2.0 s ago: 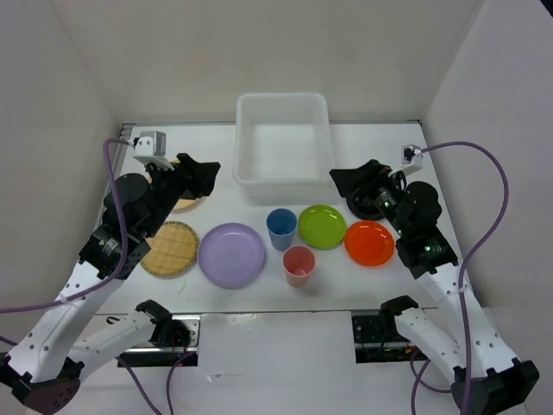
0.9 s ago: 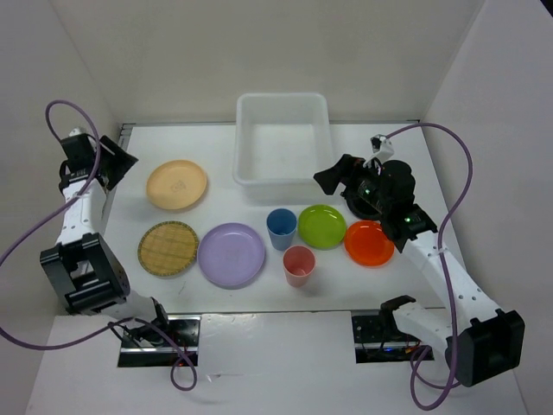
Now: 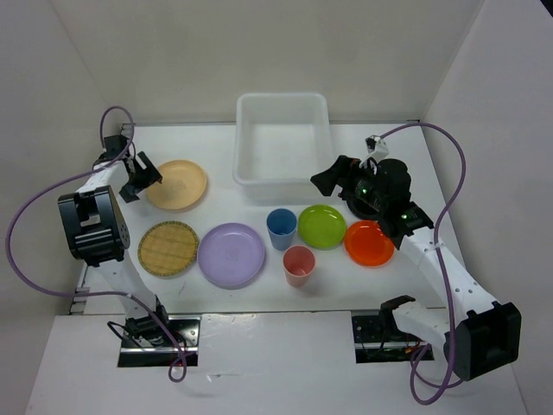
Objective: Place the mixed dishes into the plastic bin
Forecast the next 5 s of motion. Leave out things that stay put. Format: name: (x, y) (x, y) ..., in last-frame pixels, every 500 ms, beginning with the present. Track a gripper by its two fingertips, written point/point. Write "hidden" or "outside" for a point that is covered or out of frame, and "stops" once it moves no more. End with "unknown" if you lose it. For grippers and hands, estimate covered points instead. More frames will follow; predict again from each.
tan plastic plate: (176, 185) (176, 185) (178, 184) (174, 175) (179, 141) (259, 88) (277, 115) (288, 127) (288, 139) (289, 145) (289, 145)
robot's left gripper: (139, 197)/(158, 183) (144, 200)/(155, 192) (153, 197)/(153, 197) (144, 186)/(144, 186) (139, 151)/(139, 151) (232, 95)/(232, 95) (249, 120)/(249, 120) (260, 141)/(260, 141) (260, 143)/(262, 142) (256, 138)/(266, 133) (213, 60)/(234, 56)
robot's right gripper: (313, 177)/(335, 179) (313, 177)/(335, 179) (314, 177)/(336, 179) (314, 177)/(336, 179) (317, 178)/(340, 180) (340, 165)/(364, 170) (349, 166)/(373, 173) (351, 168)/(375, 175) (352, 170)/(375, 176) (349, 174)/(373, 180) (326, 201)/(338, 202)

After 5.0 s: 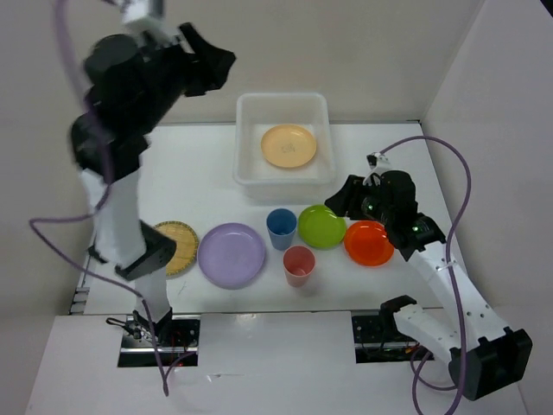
blue cup: (282, 228) (282, 228) (282, 228) (274, 225) (259, 177) (265, 143) (267, 158) (268, 167) stops
robot's left gripper: (213, 60)/(234, 56) (208, 176)/(231, 177) (201, 186)/(226, 187) (196, 189)/(222, 189) (196, 192)/(223, 193) (190, 194)/(216, 195) (188, 195)/(214, 196) (189, 196)/(215, 197) (189, 196)/(216, 197) (194, 198)/(221, 201) (197, 202)/(224, 206)
robot's right gripper: (326, 201)/(338, 202) (290, 218)/(308, 216) (287, 223)/(303, 221) (289, 219)/(289, 219) (271, 160)/(271, 160) (283, 139)/(283, 139) (280, 152)/(280, 152) (278, 162)/(283, 162) (265, 145)/(285, 143) (279, 127)/(306, 127) (311, 218)/(335, 215)

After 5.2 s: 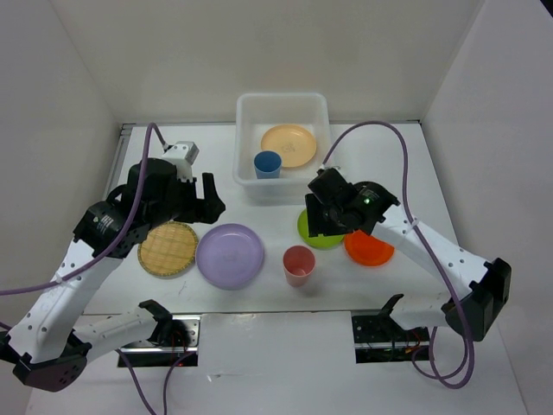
pink cup: (299, 265) (299, 265) (303, 264) (305, 264) (305, 264) (303, 262) (299, 260) (295, 253) (288, 177) (308, 141) (303, 158)
robot's right gripper: (311, 232)/(332, 230) (301, 247)/(320, 245) (296, 263)/(311, 260) (292, 257)/(305, 254) (300, 246)/(319, 243) (309, 245)/(328, 243) (307, 254)/(321, 252) (310, 253)/(310, 253) (308, 162)/(309, 162) (324, 143)/(324, 143) (317, 163)/(317, 163)

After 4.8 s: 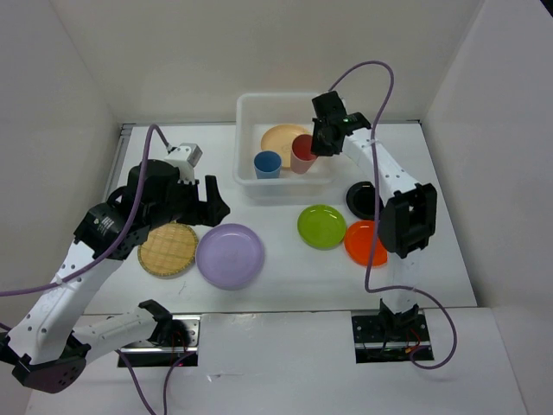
pink cup: (304, 153) (302, 165) stops
purple plate: (230, 256) (230, 256) (230, 256) (230, 256) (229, 256) (227, 257) (226, 261) (249, 150) (264, 98) (285, 116) (288, 141)
robot's left gripper: (202, 205)/(228, 209) (202, 206)/(228, 210) (202, 207)/(228, 211) (202, 212)/(228, 216) (205, 213)/(230, 217) (204, 213)/(230, 217) (204, 213)/(229, 217) (194, 202)/(220, 207) (172, 193)/(199, 198) stops
robot's right gripper: (319, 154)/(319, 154) (315, 167)/(316, 167) (305, 152)/(324, 154) (294, 156)/(315, 158) (263, 234)/(278, 235) (253, 256)/(264, 256) (257, 255)/(257, 255) (285, 155)/(285, 155) (294, 104)/(294, 104) (311, 126)/(311, 126) (309, 142)/(315, 144)

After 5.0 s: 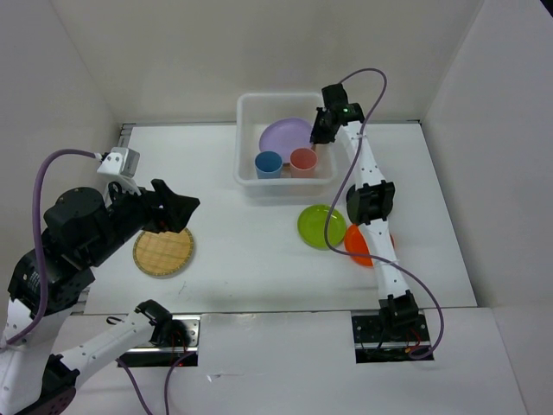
green plate: (321, 227) (321, 227) (321, 227) (321, 227) (322, 226) (323, 224) (323, 224) (317, 230) (309, 222) (284, 163) (275, 126)
robot's left gripper: (171, 194)/(199, 198) (175, 194)/(203, 198) (234, 229)/(249, 231) (272, 242)/(285, 241) (293, 247)/(307, 244) (302, 242)/(314, 236) (310, 238)/(311, 237) (303, 241)/(303, 241) (293, 234)/(293, 234) (265, 187)/(265, 187) (255, 128)/(255, 128)
robot's right gripper: (311, 142)/(314, 143) (300, 133)/(319, 139) (305, 68)/(334, 77) (326, 81)/(359, 92) (348, 159)/(378, 168) (341, 157)/(370, 165) (341, 158)/(371, 164) (342, 157)/(372, 164) (341, 157)/(371, 164) (339, 154)/(369, 160) (338, 155)/(368, 161)

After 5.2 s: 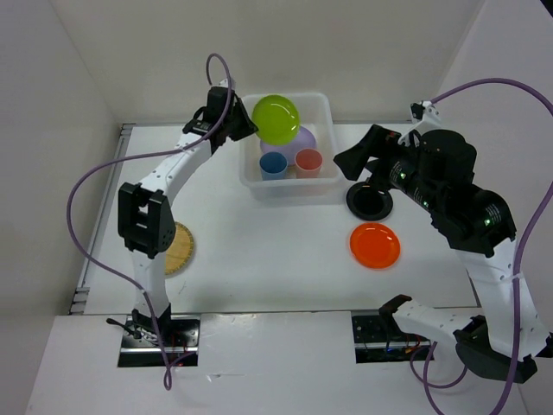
green plate: (276, 119) (274, 121) (279, 132) (286, 142) stops
robot's left gripper: (257, 129)/(257, 129) (256, 129)/(256, 129) (268, 134)/(268, 134) (260, 144)/(273, 140) (249, 96)/(267, 91) (228, 74)/(251, 71) (165, 90)/(190, 90) (152, 128)/(177, 129) (180, 119)/(206, 120) stops
robot's right gripper: (338, 156)/(367, 162) (335, 158)/(364, 164) (335, 160)/(363, 166) (334, 166)/(362, 173) (350, 173)/(376, 187) (375, 176)/(394, 195) (387, 191)/(404, 210) (384, 197)/(401, 213) (381, 200)/(394, 211) (384, 203)/(388, 207) (377, 198)/(383, 203)

